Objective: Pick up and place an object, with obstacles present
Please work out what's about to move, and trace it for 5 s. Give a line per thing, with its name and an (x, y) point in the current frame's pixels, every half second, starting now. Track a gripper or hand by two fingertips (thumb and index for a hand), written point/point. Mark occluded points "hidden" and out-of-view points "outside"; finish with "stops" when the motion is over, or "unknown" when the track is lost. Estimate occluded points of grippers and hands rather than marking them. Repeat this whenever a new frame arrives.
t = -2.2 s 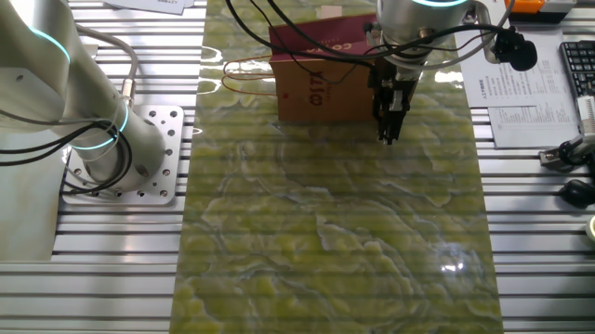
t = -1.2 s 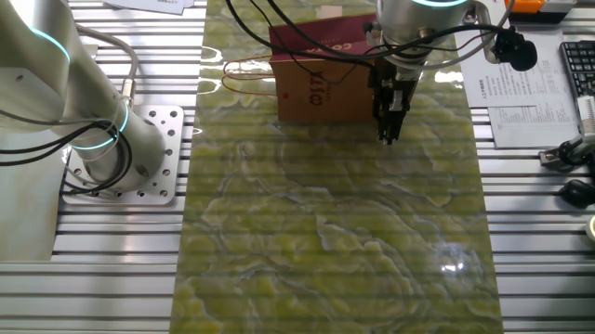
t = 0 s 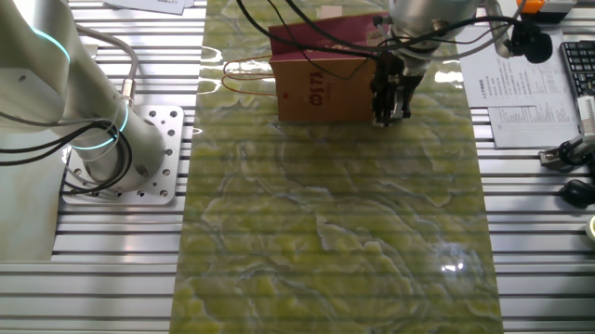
gripper: (376, 107)/(378, 123) (378, 112)/(378, 113) (380, 107)/(380, 107) (394, 93)/(394, 93) (396, 92)/(396, 92) (400, 84)/(400, 84) (408, 55)/(408, 55) (405, 21)/(405, 21) (405, 17)/(405, 17) (405, 13)/(405, 13) outside

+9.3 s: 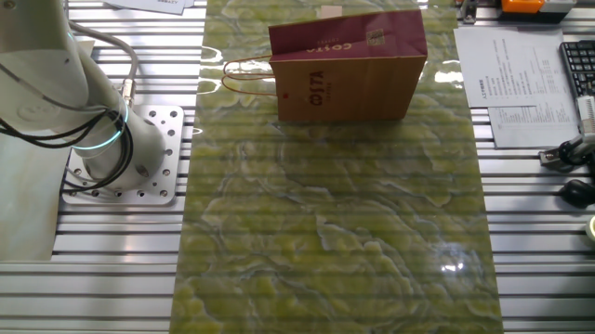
gripper: outside outside outside/(371, 1) outside/(368, 2) outside/(367, 1) outside outside/(341, 1) outside/(341, 5) outside/(340, 7) outside/(341, 10) outside/(339, 22)

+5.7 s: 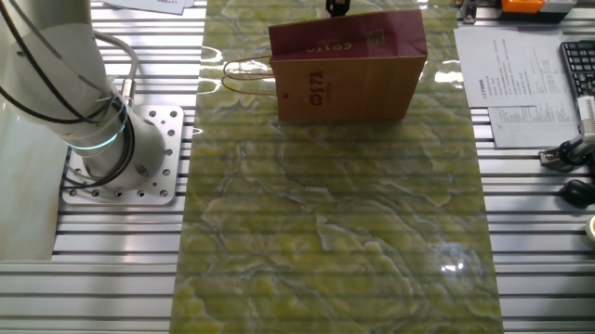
wooden block: (329, 19) (329, 19) (329, 19) (330, 19) (331, 19) (332, 17) (332, 13) (332, 9) (334, 5) (339, 1) (344, 0)
human hand: outside outside outside outside (297, 1)/(292, 11) (325, 4)/(315, 13) outside outside outside outside outside
gripper: (333, 9)/(335, 34) (330, 11)/(331, 36) (330, 12)/(331, 37) (330, 17)/(331, 36) (332, 13)/(333, 27) (332, 3)/(333, 18) outside/(333, 15) outside/(333, 13) outside/(333, 9) outside outside

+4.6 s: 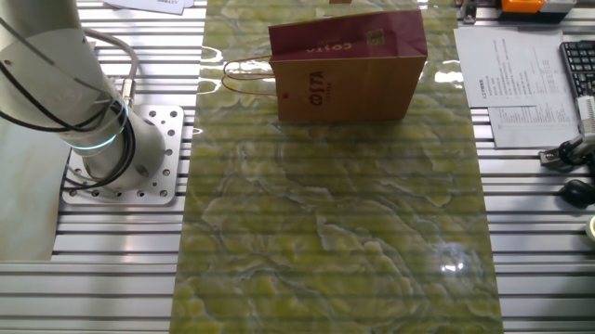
wooden block: (340, 0) (345, 0) (350, 0) (353, 0) hidden hidden hidden hidden hidden hidden hidden
gripper: outside outside/(346, 1) outside outside outside outside outside outside outside outside outside

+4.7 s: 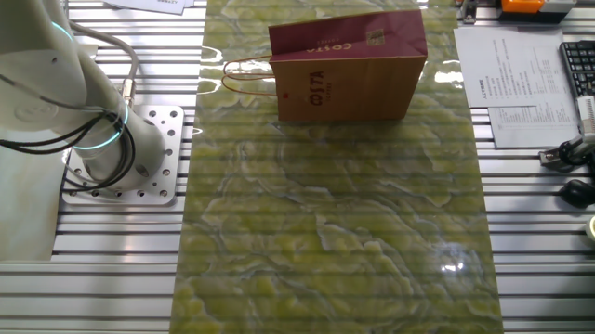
wooden block: hidden hidden hidden (388, 2) (389, 1) (391, 12) (394, 40) (392, 67) (393, 80) (393, 83) (392, 93)
gripper: outside outside outside outside/(394, 6) outside/(392, 7) outside/(393, 17) (388, 29)/(398, 51) (384, 58)/(401, 79) (386, 68)/(405, 87) (386, 67)/(404, 88) (385, 82)/(402, 103)

